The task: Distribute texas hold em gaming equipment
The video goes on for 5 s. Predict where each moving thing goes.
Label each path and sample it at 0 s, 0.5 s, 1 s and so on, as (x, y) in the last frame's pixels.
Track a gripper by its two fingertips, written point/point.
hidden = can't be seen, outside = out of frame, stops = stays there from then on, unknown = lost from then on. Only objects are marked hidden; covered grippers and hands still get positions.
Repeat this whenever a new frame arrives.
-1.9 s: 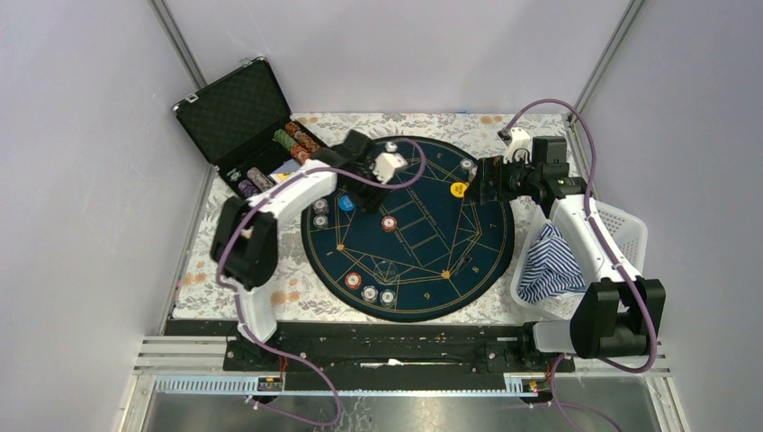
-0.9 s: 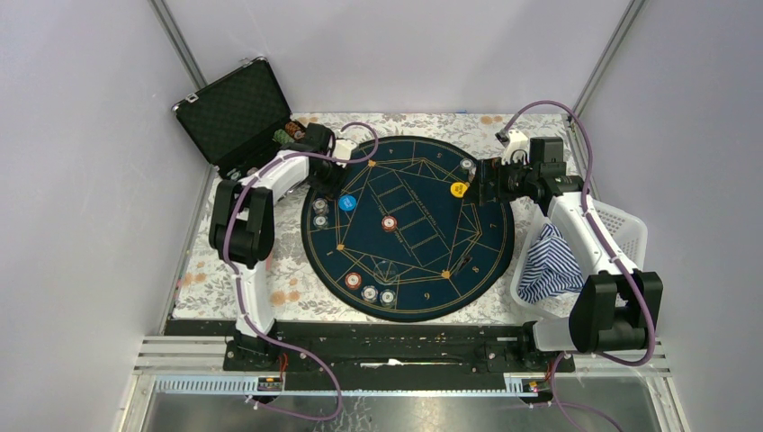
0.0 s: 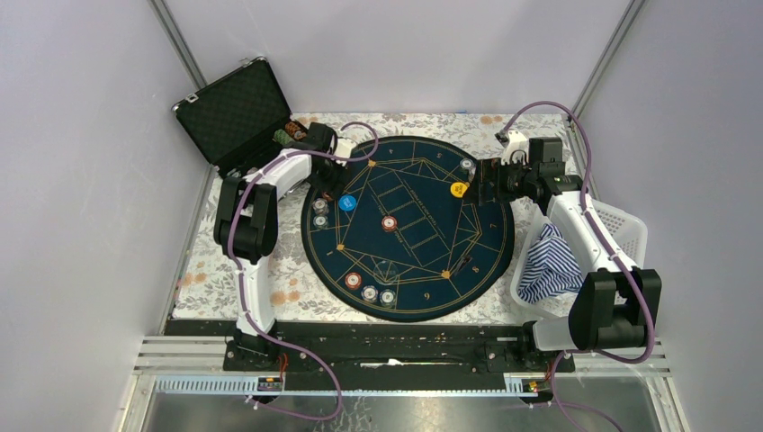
red poker chip stack: (389, 223) (389, 223) (389, 223) (389, 223) (389, 223) (391, 225) (411, 207) (449, 196) (485, 197) stops
robot's left gripper: (321, 187)/(339, 198) (310, 162)/(338, 175) (291, 184)/(320, 191) (289, 182)/(318, 187) (291, 182)/(319, 187) stops
robot's right gripper: (464, 196)/(489, 191) (448, 201)/(472, 191) (396, 211)/(418, 193) (381, 231)/(400, 213) (379, 229)/(393, 215) (383, 227)/(392, 219) (395, 212)/(405, 203) (445, 186)/(457, 179) (482, 196)/(495, 191) stops

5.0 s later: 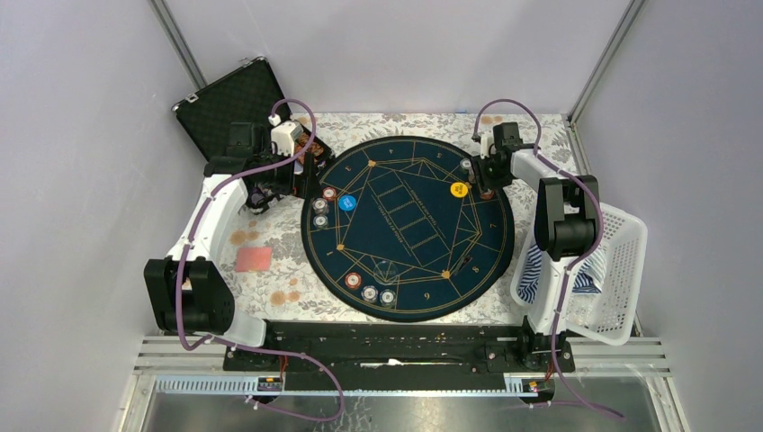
deck of red-backed cards: (254, 259) (254, 259) (254, 259) (254, 259) (254, 259) (259, 255) (267, 248) stops
robot's left gripper: (295, 186)/(322, 191) (293, 189)/(320, 196) (267, 185)/(298, 190) (251, 238)/(281, 248) (231, 246)/(256, 263) (214, 260)/(242, 272) (223, 240)/(251, 249) (230, 228)/(258, 233) (255, 240)/(280, 249) (262, 243)/(287, 255) (267, 245)/(284, 256)
robot's right gripper: (478, 192)/(490, 188) (470, 190)/(491, 184) (472, 169)/(501, 161) (459, 184)/(485, 178) (457, 184)/(483, 178) (456, 183)/(482, 177) (456, 184)/(482, 177) (456, 184)/(482, 178) (456, 186)/(482, 180) (456, 186)/(481, 180) (449, 183)/(472, 179)

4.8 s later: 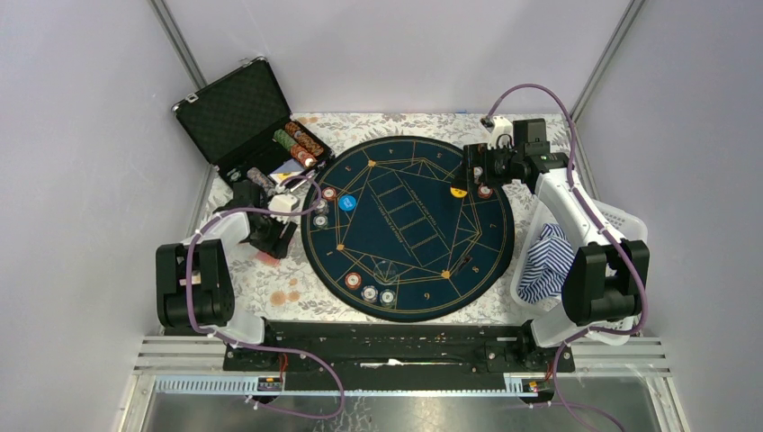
deck of red-backed cards: (271, 248) (261, 234) (325, 227) (356, 232) (369, 233) (372, 223) (382, 197) (386, 187) (384, 191) stops
robot's left gripper: (267, 245)/(285, 255) (261, 225)/(277, 239) (317, 213)/(325, 236) (350, 225)/(354, 249) (360, 225)/(363, 249) (359, 218)/(365, 247) (330, 186)/(348, 201) (348, 201)/(352, 200) (352, 198)/(354, 194) (358, 203)/(360, 197) (361, 205)/(362, 201)
robot's right gripper: (452, 184)/(477, 180) (430, 179)/(451, 178) (388, 188)/(401, 193) (367, 216)/(377, 223) (358, 231)/(363, 237) (359, 232)/(360, 235) (386, 188)/(385, 191) (388, 189)/(386, 191) (383, 193)/(382, 195) stops

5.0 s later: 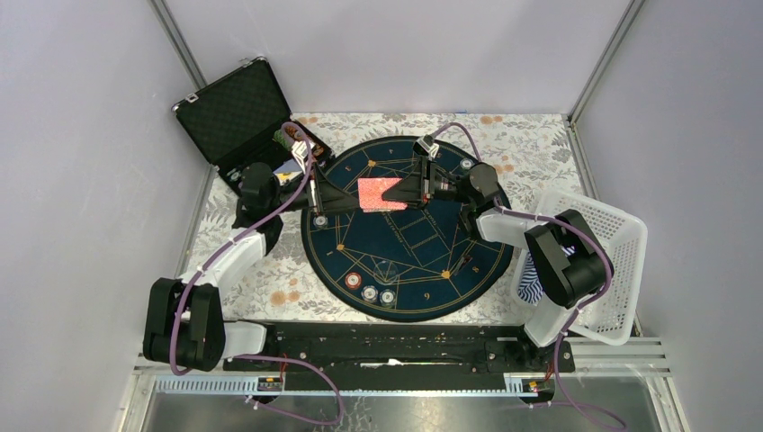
deck of red-backed cards: (381, 195) (380, 198) (389, 198) (385, 213) (387, 219) (389, 222) (385, 226) (380, 226) (379, 226) stops
robot's left gripper: (361, 205)/(362, 201) (363, 209)/(365, 204) (321, 172)/(337, 188) (360, 208)/(367, 241) (376, 213)/(382, 247) (378, 216)/(384, 240) (373, 224)/(378, 248) (369, 223)/(376, 246) stops
robot's right gripper: (381, 196)/(380, 199) (379, 199)/(377, 201) (386, 198)/(386, 201) (381, 216)/(382, 218) (378, 221)/(379, 223) (377, 221)/(378, 224) (381, 222)/(385, 228) (390, 220)/(392, 224) stops

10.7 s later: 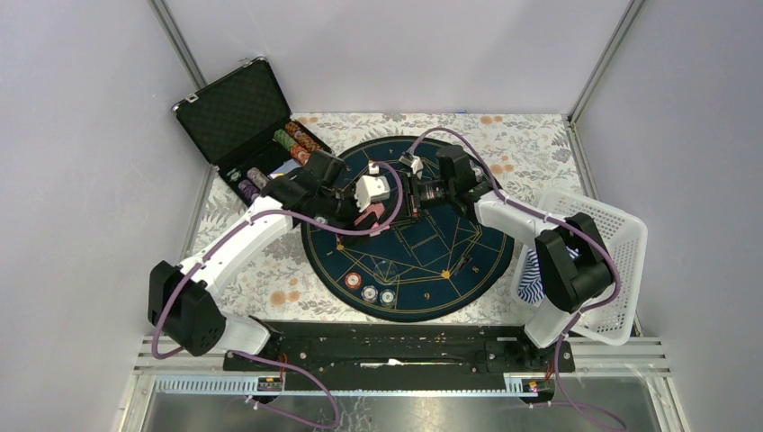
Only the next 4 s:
deck of red-backed cards: (371, 218) (369, 218) (367, 218) (364, 216) (356, 212) (347, 207) (330, 201) (307, 192) (294, 187)
single red-backed playing card: hidden hidden hidden (376, 217) (384, 209) (392, 201) (396, 190) (381, 175) (364, 163)
robot's left gripper: (362, 219)/(370, 240) (357, 219)/(365, 240) (358, 220)/(366, 241) (354, 218)/(363, 239) (352, 216)/(360, 237) (342, 210)/(352, 229) (319, 198)/(332, 214) (299, 192)/(314, 205) (286, 186)/(303, 198)
robot's right gripper: (378, 222)/(381, 224) (382, 218)/(386, 221) (371, 215)/(375, 219) (373, 217)/(374, 217) (381, 212)/(382, 212) (398, 197)/(398, 197) (405, 190)/(405, 190) (385, 180)/(385, 180) (365, 158)/(365, 158)

